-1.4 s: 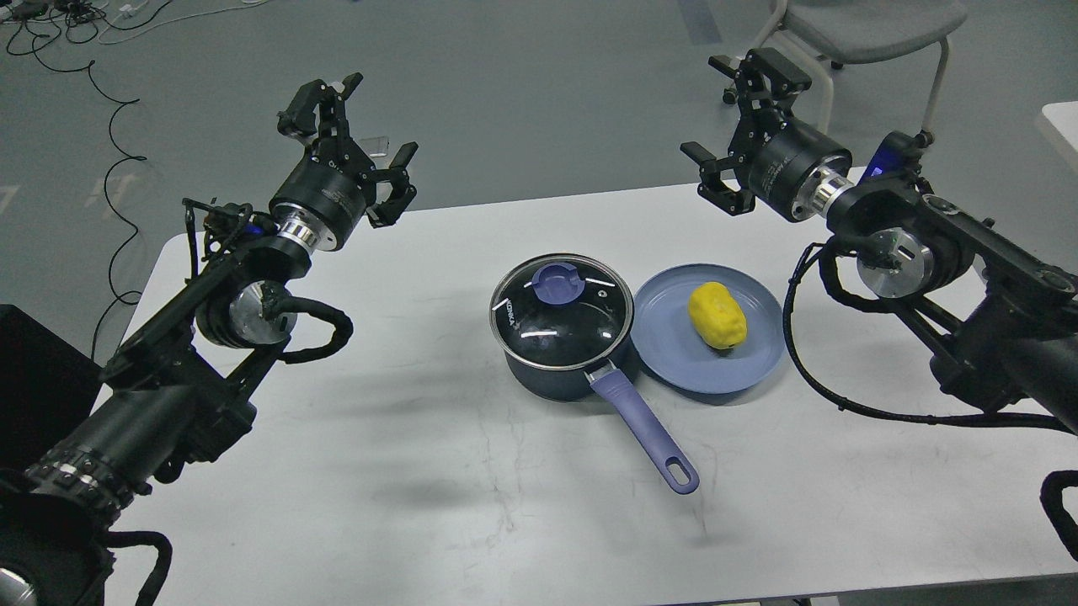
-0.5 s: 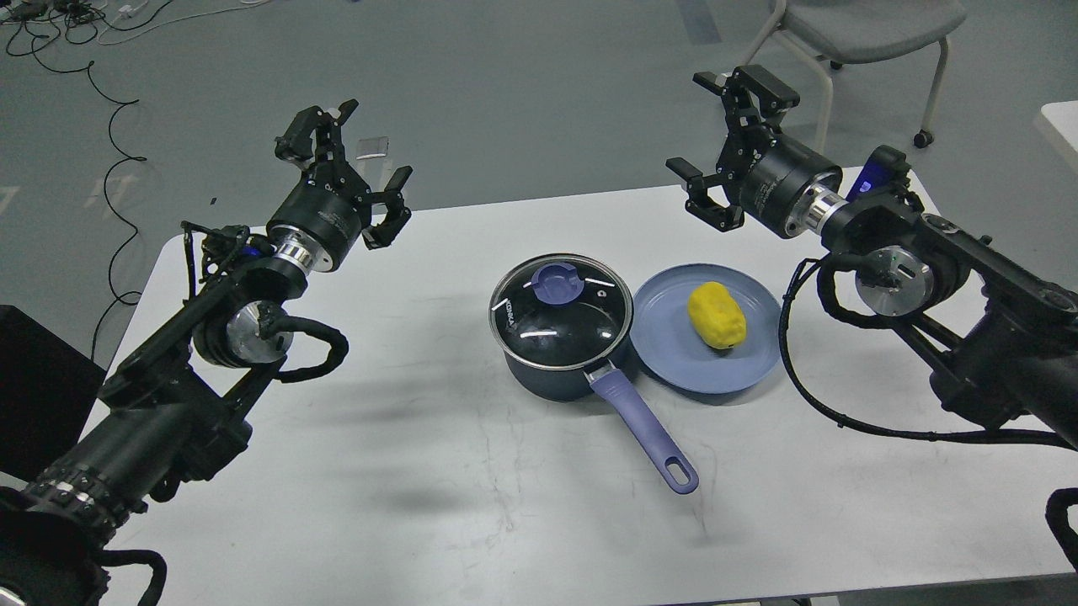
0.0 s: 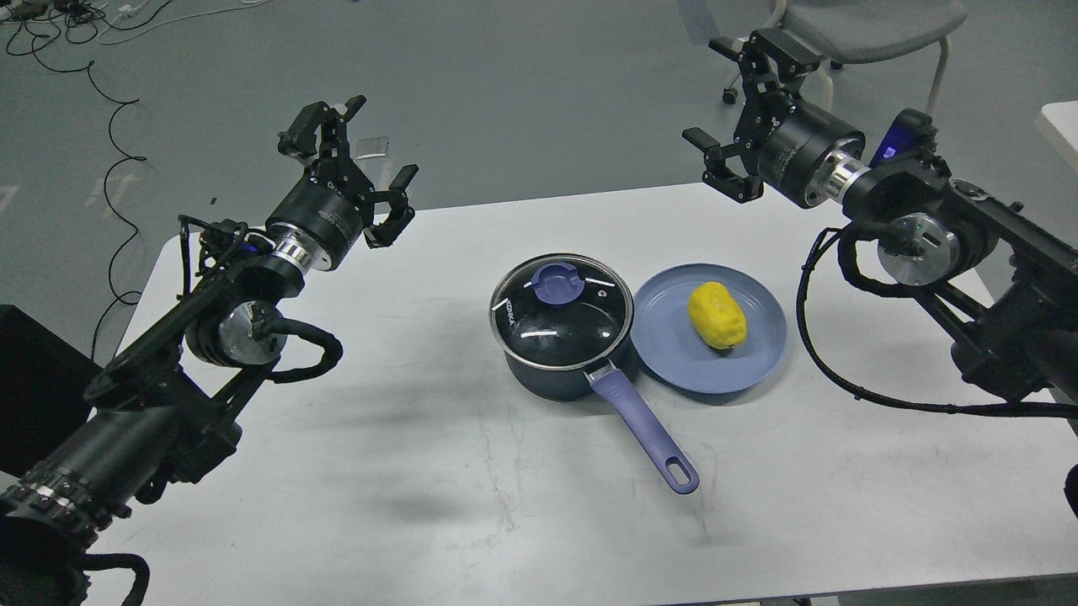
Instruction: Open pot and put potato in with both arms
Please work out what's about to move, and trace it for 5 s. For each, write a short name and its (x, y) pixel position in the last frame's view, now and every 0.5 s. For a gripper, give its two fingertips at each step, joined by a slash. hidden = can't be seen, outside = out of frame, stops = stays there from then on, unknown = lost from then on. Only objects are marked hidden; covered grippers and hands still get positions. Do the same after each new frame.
robot's left gripper: (358, 95)/(410, 158) (355, 90)/(407, 153) (370, 84)/(411, 150) (506, 89)/(471, 108) (623, 228)/(573, 176) (613, 271)/(569, 217) (599, 299)/(556, 247) (593, 310)/(550, 258) (587, 306)/(557, 269) (584, 307)/(555, 270) (578, 306)/(552, 269)
robot's right gripper: (709, 41)/(682, 125) (713, 40)/(685, 124) (719, 35)/(690, 119) (741, 31)/(711, 115) (764, 30)/(732, 114) (813, 53)/(778, 131) (822, 57)/(787, 135) (826, 65)/(792, 142) (830, 65)/(796, 142) (832, 69)/(799, 146) (826, 79)/(796, 155)

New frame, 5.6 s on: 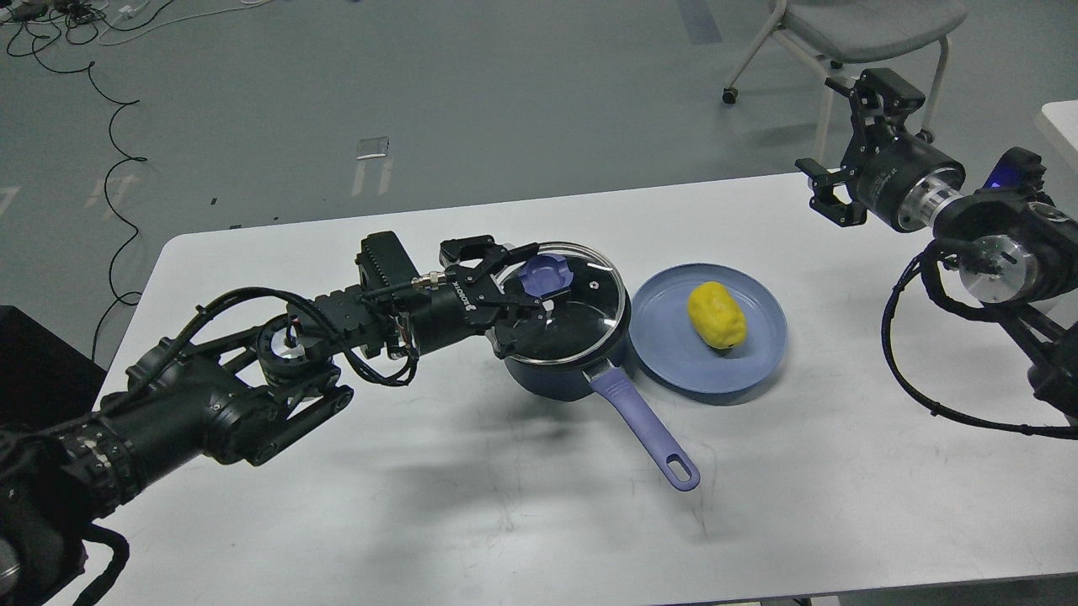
glass pot lid with blue knob: (556, 303) (482, 256) (433, 284) (390, 331) (357, 376) stops
yellow potato: (718, 315) (718, 315) (718, 315) (718, 315) (718, 315) (718, 315) (718, 315) (718, 315) (718, 315) (709, 311) (702, 296)
robot's left gripper: (573, 298)/(547, 259) (497, 254)/(469, 215) (424, 290)/(394, 255) (408, 330)/(378, 299) (374, 371)/(342, 344) (372, 364)/(324, 333) (333, 174)/(285, 177) outside/(281, 70) (343, 20)/(385, 99) (326, 58)/(365, 131) (319, 65)/(358, 137)
robot's right gripper: (826, 79)/(796, 155) (828, 78)/(798, 153) (820, 86)/(793, 161) (818, 89)/(791, 164) (809, 99)/(785, 173) (811, 102)/(788, 175) (731, 135)/(743, 197) (683, 263)/(733, 272) (697, 290)/(738, 292) (687, 305)/(718, 305) (693, 304)/(707, 304)

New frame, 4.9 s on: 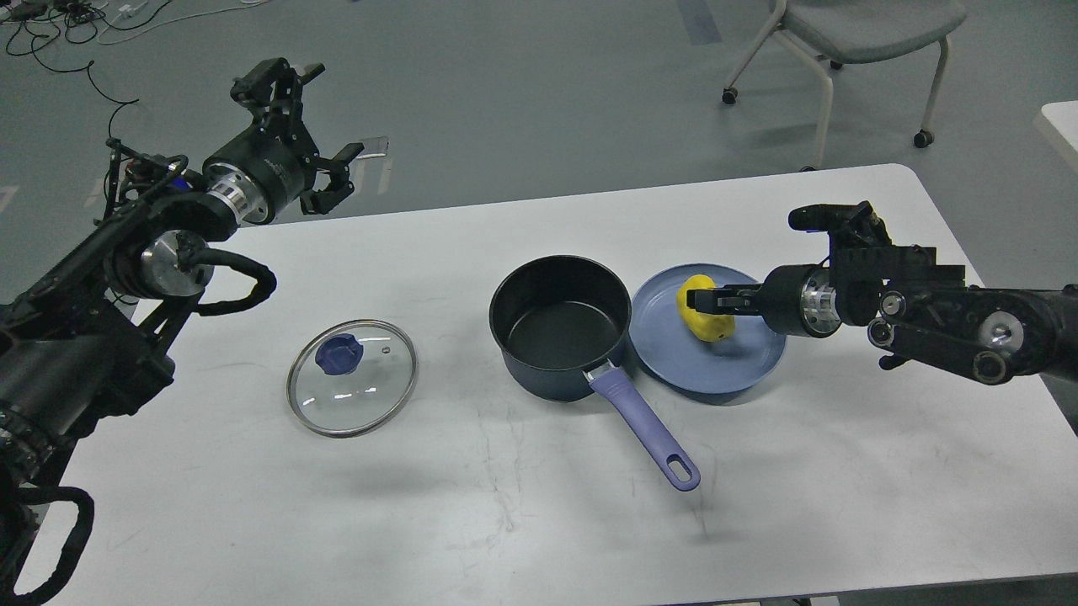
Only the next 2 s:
yellow potato: (706, 308) (670, 197) (563, 231) (559, 299) (568, 333)
robot's right gripper: (693, 304)/(707, 303) (655, 187)/(670, 187) (547, 236)/(569, 231) (524, 271)/(580, 261) (604, 6)/(620, 81)

